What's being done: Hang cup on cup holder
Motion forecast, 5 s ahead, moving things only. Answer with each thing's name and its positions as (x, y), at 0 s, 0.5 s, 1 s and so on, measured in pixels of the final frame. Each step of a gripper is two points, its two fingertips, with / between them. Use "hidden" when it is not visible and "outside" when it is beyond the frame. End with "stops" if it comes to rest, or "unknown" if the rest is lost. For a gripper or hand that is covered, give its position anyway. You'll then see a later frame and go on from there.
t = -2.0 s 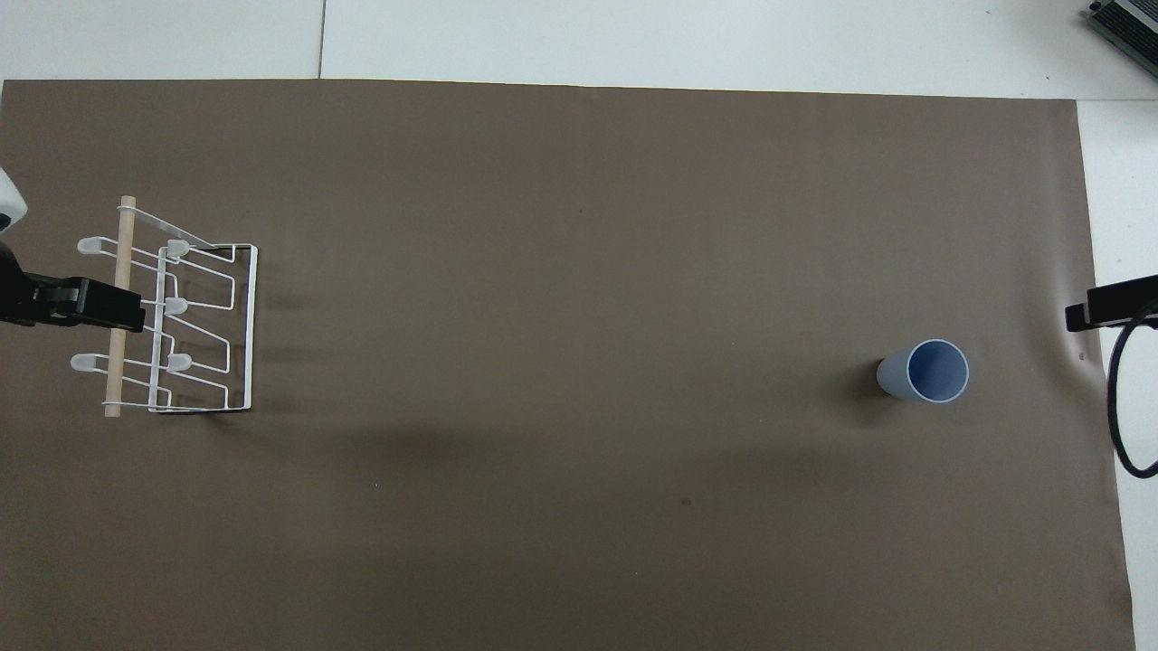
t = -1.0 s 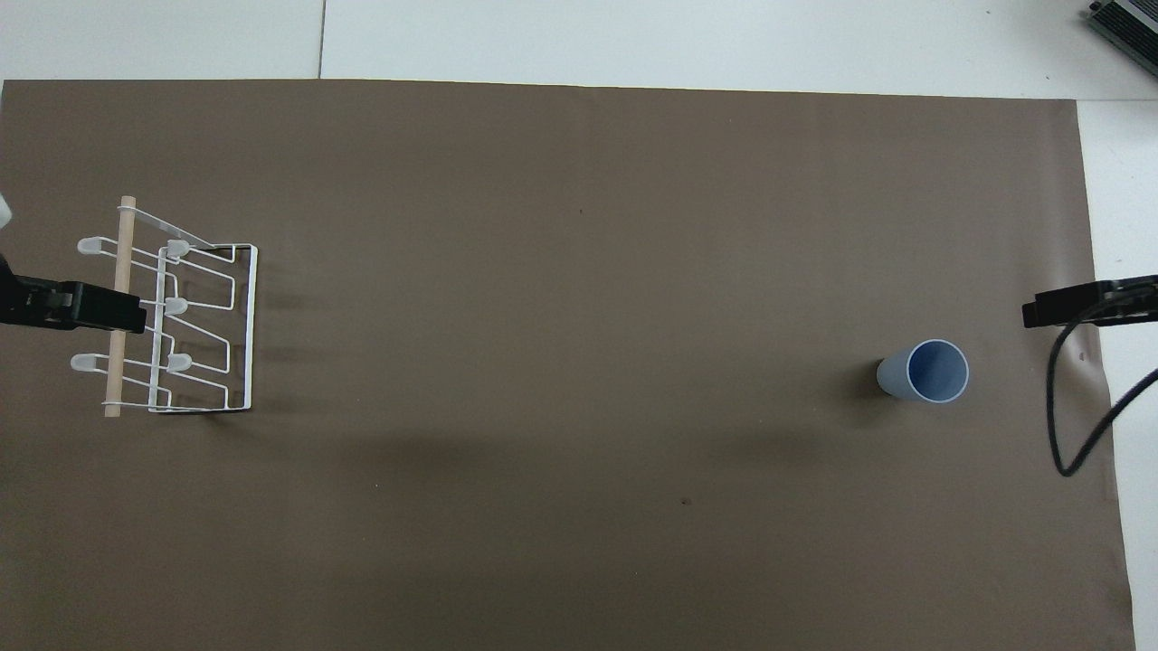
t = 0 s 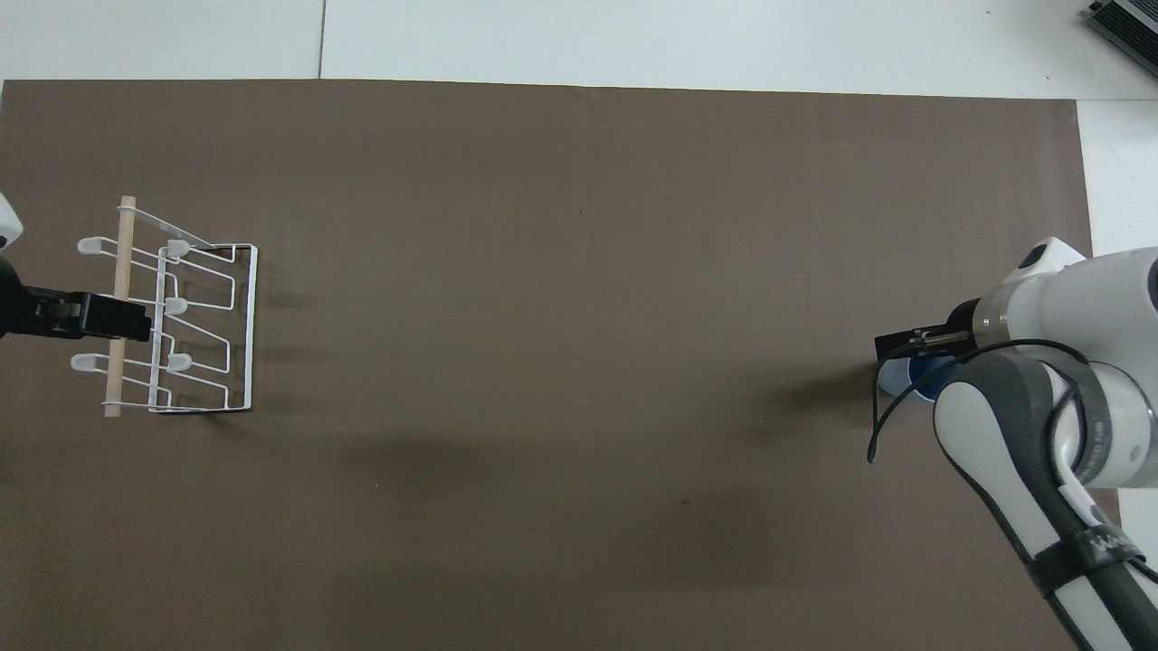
blue plastic cup: (925, 371) (925, 371) (925, 371) (925, 371) (925, 371) (925, 371) (924, 370) (919, 360) (918, 357) (873, 323) (773, 316)
robot's left gripper: (134, 326)/(33, 321) (135, 326)/(35, 321) (136, 327)/(36, 321) (139, 328)/(38, 323) (139, 330)/(39, 325) (139, 332)/(39, 326) (140, 333)/(40, 328) (140, 333)/(40, 328) (152, 332)/(57, 332) (176, 341)/(96, 363) (205, 378)/(142, 429)
robot's right gripper: (951, 341)/(882, 349) (928, 340)/(861, 349) (924, 345)/(858, 353) (924, 348)/(858, 357) (928, 354)/(862, 362) (929, 359)/(863, 367) (917, 360)/(868, 366) (897, 361)/(893, 361) (901, 358)/(897, 358) (846, 319)/(842, 320) (668, 308)/(665, 308)

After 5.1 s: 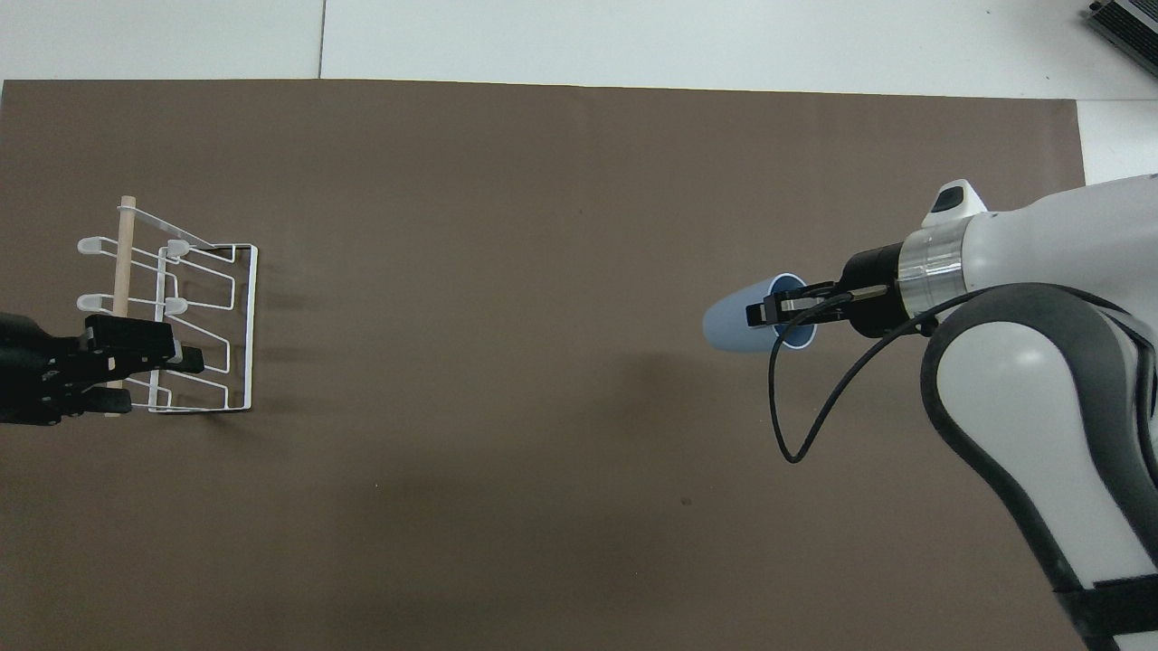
blue plastic cup: (760, 316) (522, 318) (431, 341) (399, 353) (400, 353) (407, 345) (409, 345) (401, 342) (358, 345) (270, 345) (217, 315)
robot's left gripper: (208, 377)/(148, 434) (270, 337)/(251, 434) (283, 303)/(290, 403) (329, 293)/(337, 392) (357, 281)/(365, 376) (370, 293)/(374, 362) (371, 294)/(375, 363) (360, 291)/(365, 360) (297, 295)/(293, 359) (219, 286)/(194, 343) (130, 192)/(90, 245)
robot's right gripper: (647, 305)/(644, 305) (454, 330)/(450, 329) (394, 348)/(390, 348) (391, 350)/(387, 350) (392, 350)/(388, 349) (398, 343)/(394, 343) (403, 347)/(385, 344) (438, 357)/(363, 345) (493, 336)/(409, 356) (691, 290)/(621, 331) (906, 282)/(830, 318)

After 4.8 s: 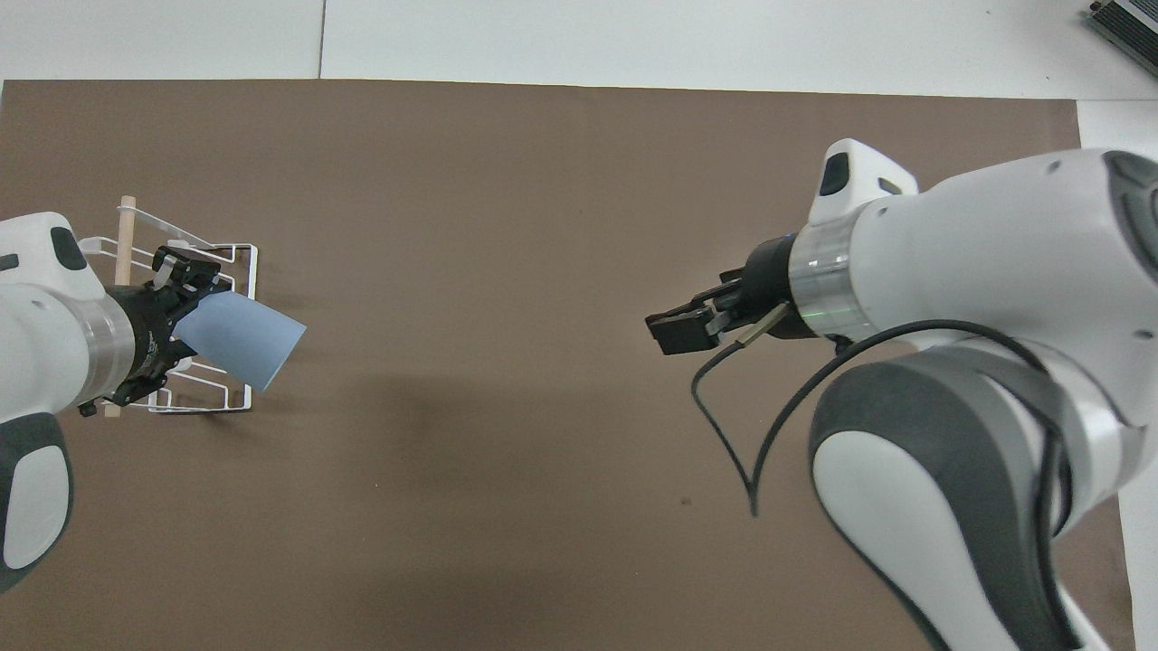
blue plastic cup: (239, 336) (177, 274) (134, 231) (148, 241) (157, 243) (152, 232) (153, 224) (163, 226) (195, 247) (214, 259) (214, 259)
robot's left gripper: (159, 226)/(123, 281) (106, 172)/(55, 218) (109, 175)/(55, 215) (125, 183)/(72, 222) (127, 180)/(76, 220) (115, 166)/(63, 206) (131, 163)/(82, 202) (148, 182)/(101, 219) (151, 181)/(97, 226) (168, 170)/(115, 225) (211, 172)/(161, 226)
robot's right gripper: (851, 276)/(779, 317) (988, 302)/(897, 323) (976, 318)/(894, 328) (1031, 317)/(946, 322) stops

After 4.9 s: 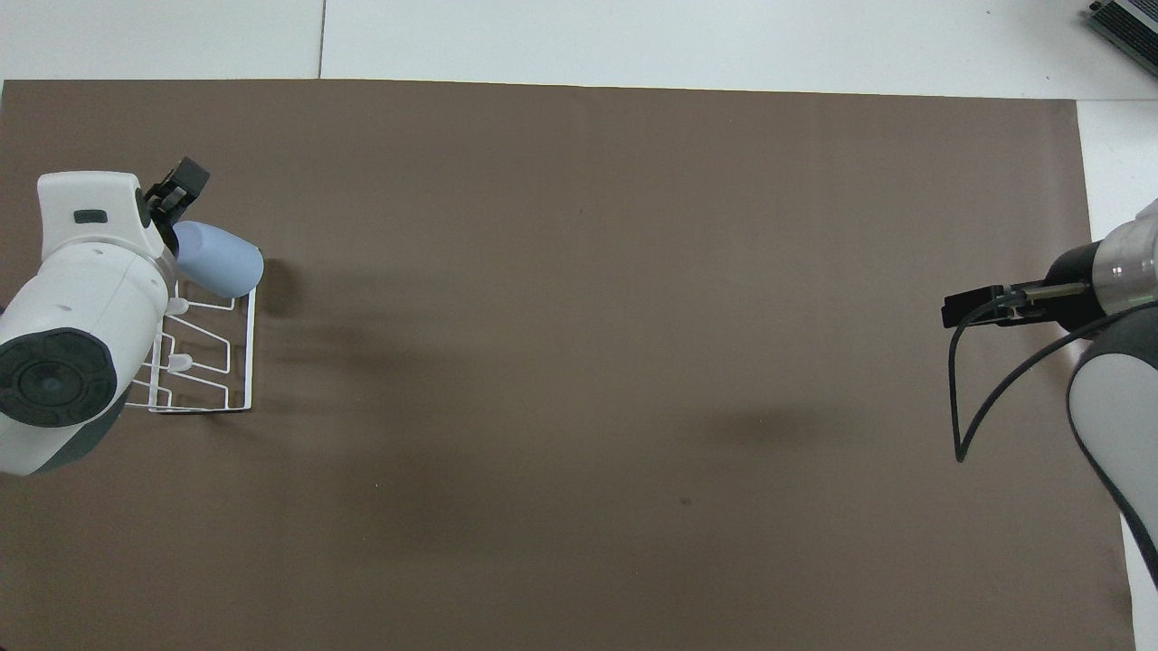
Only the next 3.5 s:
robot's left gripper: (204, 172)/(153, 225) (230, 162)/(188, 222) (233, 139)/(202, 212) (206, 167)/(155, 241) (148, 246)/(61, 279) (128, 325)/(30, 319) (113, 320)/(11, 314) (118, 305)/(15, 300)

